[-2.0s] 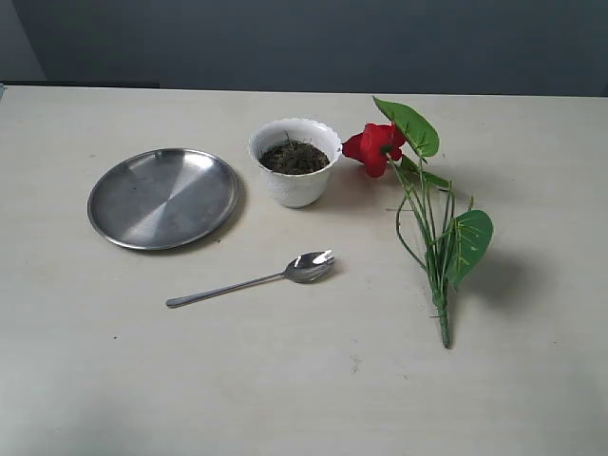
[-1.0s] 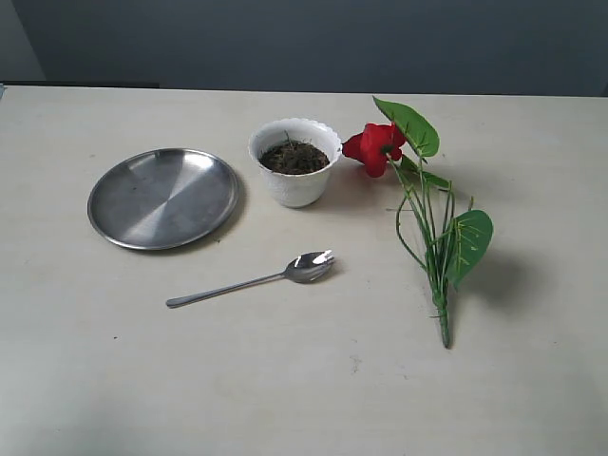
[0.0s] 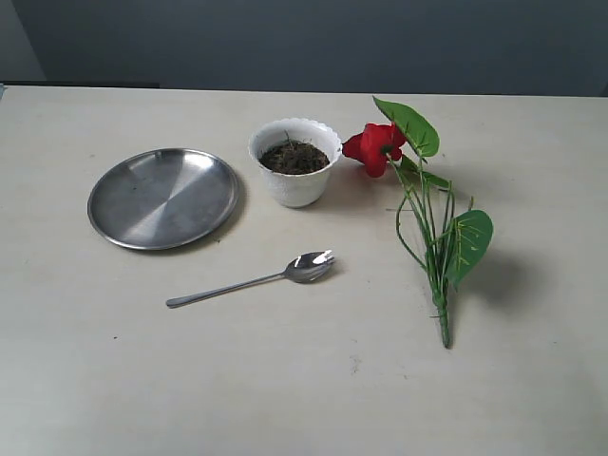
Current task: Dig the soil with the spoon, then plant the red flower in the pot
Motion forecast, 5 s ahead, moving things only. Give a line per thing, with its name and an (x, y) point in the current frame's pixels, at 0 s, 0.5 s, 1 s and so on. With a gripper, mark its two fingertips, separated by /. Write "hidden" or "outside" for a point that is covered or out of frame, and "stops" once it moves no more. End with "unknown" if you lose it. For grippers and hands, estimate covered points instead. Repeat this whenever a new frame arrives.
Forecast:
black robot gripper: outside outside outside outside outside outside (99, 98)/(114, 70) (201, 108)/(222, 70) (255, 128)/(237, 109) (257, 212)/(241, 193) (268, 250)/(252, 231)

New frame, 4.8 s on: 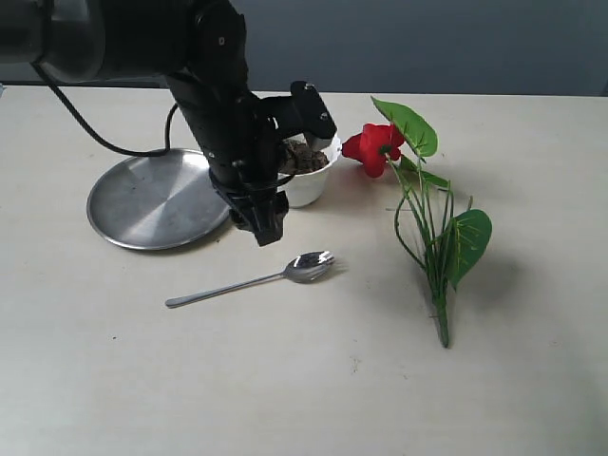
metal spoon: (258, 280) (258, 280) (258, 280) (258, 280) (258, 280) (258, 280) (258, 280) (258, 280) (257, 277) (246, 280) (232, 291)
black robot gripper: (270, 241)/(254, 222) (265, 262)/(250, 243) (262, 279)/(249, 261) (266, 289)/(251, 270) (269, 298)/(253, 278) (273, 295)/(257, 276) (273, 296)/(256, 277) (270, 296)/(253, 277) (268, 292)/(262, 281) (257, 299)/(253, 287) (247, 308)/(242, 297)

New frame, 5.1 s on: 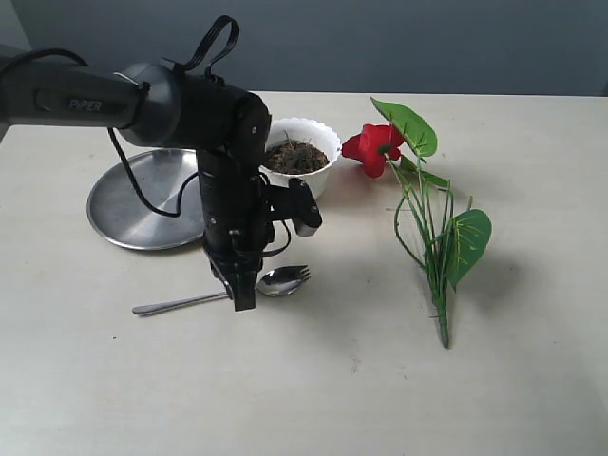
metal spoon: (230, 293) (256, 237) (270, 179) (237, 98) (218, 62) (211, 46) (197, 24) (187, 14) stops
black robot gripper: (245, 309)/(240, 298) (264, 259)/(259, 250) (273, 208)/(267, 199) (239, 126)/(234, 120) (220, 89)/(216, 84) (214, 79)/(210, 75) (202, 61)/(198, 58) (191, 58)/(186, 55) (174, 69)/(167, 67) (156, 75)/(148, 73) (144, 78)/(137, 76)

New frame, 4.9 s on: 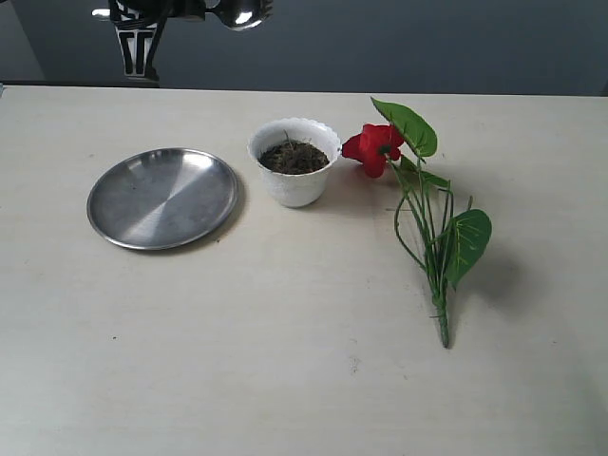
metal spoon: (190, 11) (191, 14) (191, 15) (193, 7) (183, 9) (198, 20) (236, 29) (274, 38) (283, 43) (270, 21) (264, 43)
black robot gripper: (144, 78)/(137, 76) (145, 80)/(137, 78) (145, 82)/(138, 80) (143, 76)/(135, 73) (108, 63)/(99, 56) (139, 54)/(130, 46) (227, 49)/(222, 43) (316, 45)/(313, 40) (340, 52)/(339, 48) (329, 27)/(327, 23) (324, 46)/(322, 43)

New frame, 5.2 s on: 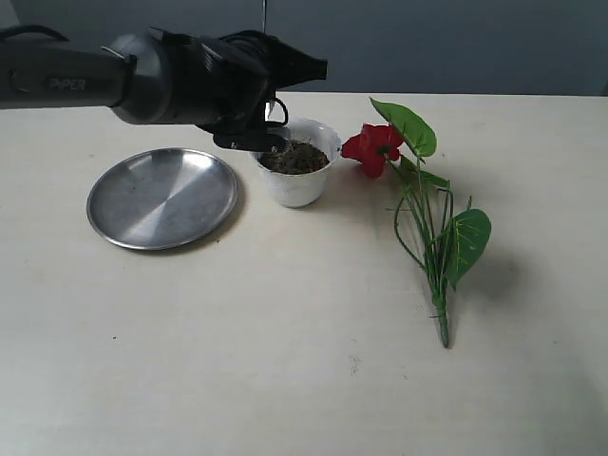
metal spoon: (265, 66) (294, 81) (293, 92) (292, 100) (288, 102) (289, 100) (293, 97) (296, 97) (301, 97) (300, 100) (300, 103)
black robot gripper: (326, 70)/(324, 67) (359, 81)/(357, 78) (360, 94)/(358, 91) (358, 105)/(356, 102) (356, 107)/(354, 104) (359, 104)/(357, 101) (363, 99)/(361, 96) (361, 100)/(359, 97) (363, 101)/(361, 98) (363, 105)/(361, 103) (363, 110)/(361, 107)

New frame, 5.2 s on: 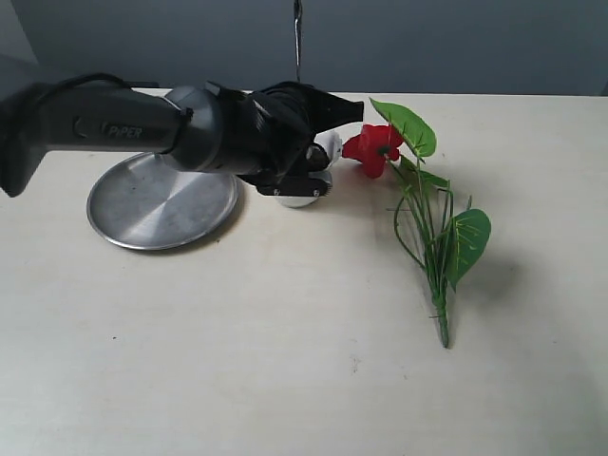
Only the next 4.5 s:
metal spoon: (299, 105) (297, 94) (297, 98) (294, 105) (293, 110) (293, 106) (294, 101) (290, 104) (278, 116) (279, 112)
black robot gripper: (363, 112)/(361, 109) (359, 97)/(357, 94) (357, 101)/(356, 98) (354, 111)/(352, 108) (352, 118)/(350, 115) (352, 113)/(350, 110) (353, 108)/(351, 105) (349, 112)/(347, 109) (338, 127)/(336, 124) (341, 120)/(339, 117)

